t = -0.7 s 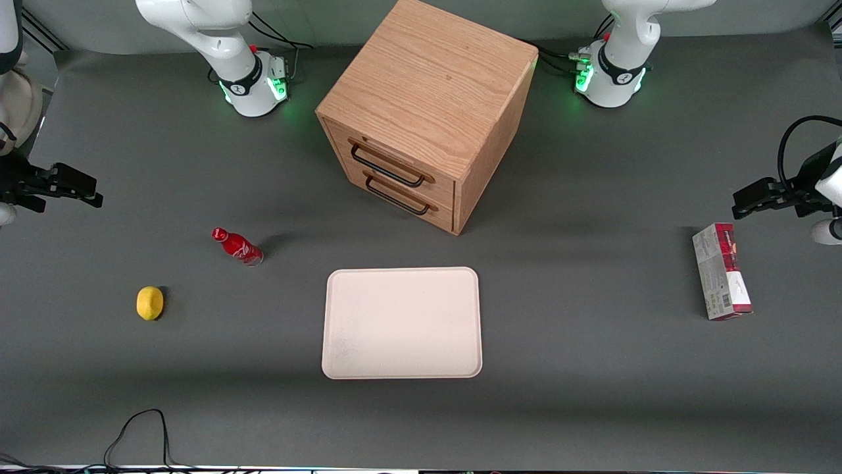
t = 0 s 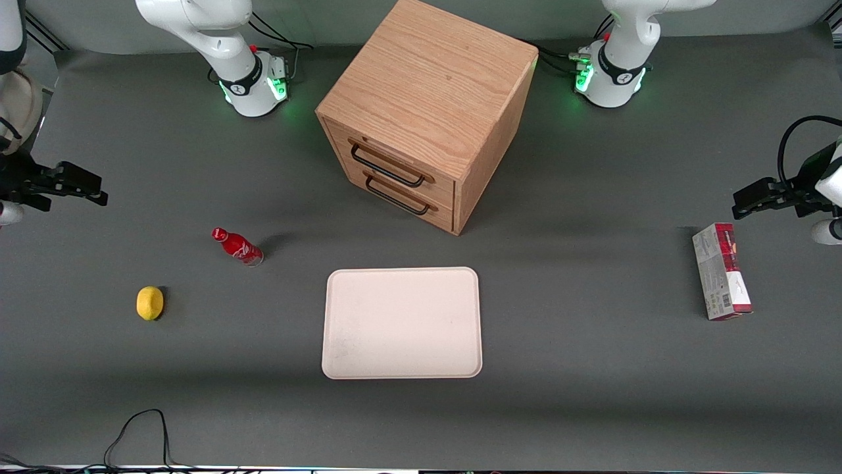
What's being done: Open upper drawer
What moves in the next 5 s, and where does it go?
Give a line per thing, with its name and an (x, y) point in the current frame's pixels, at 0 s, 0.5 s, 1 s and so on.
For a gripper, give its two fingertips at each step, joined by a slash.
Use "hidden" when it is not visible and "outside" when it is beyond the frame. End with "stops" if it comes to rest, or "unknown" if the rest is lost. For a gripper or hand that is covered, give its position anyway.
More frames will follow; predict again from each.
wooden upper drawer with black handle: (417, 113) (417, 113) (417, 113) (417, 113) (417, 113) (417, 113) (417, 113) (417, 113) (412, 121) (402, 139) (389, 159)
gripper: (54, 207)/(106, 201) (169, 197)/(218, 177) (294, 179)/(332, 148) (334, 190)/(368, 156) (353, 207)/(382, 172) (363, 204)/(389, 171) (361, 205)/(387, 172) (361, 205)/(386, 174) (359, 208)/(383, 176) (333, 236)/(359, 203) (330, 254)/(356, 220)

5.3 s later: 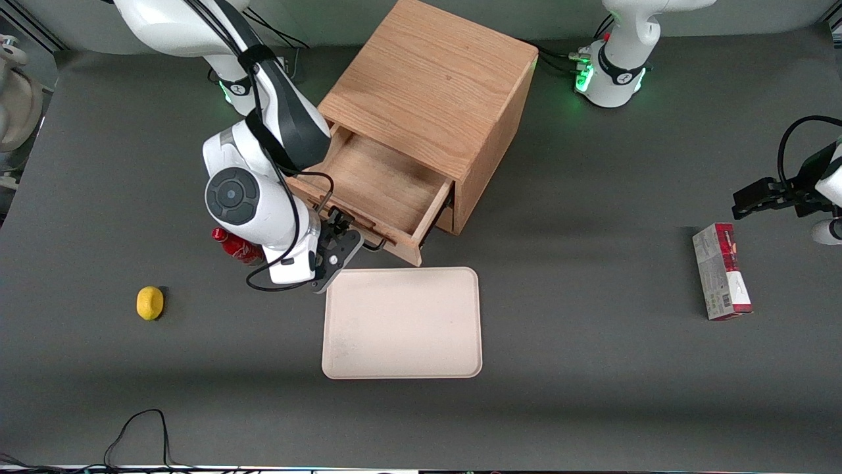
wooden upper drawer with black handle: (382, 172) (372, 188) (364, 202) (360, 209) stops
gripper: (321, 268)/(348, 234) (313, 282)/(341, 249) (298, 298)/(327, 266) (282, 306)/(312, 273) (282, 306)/(312, 272) (254, 280)/(286, 242) (162, 278)/(205, 241) (96, 260)/(147, 243) (35, 239)/(90, 228) (39, 227)/(92, 218) (38, 221)/(91, 216)

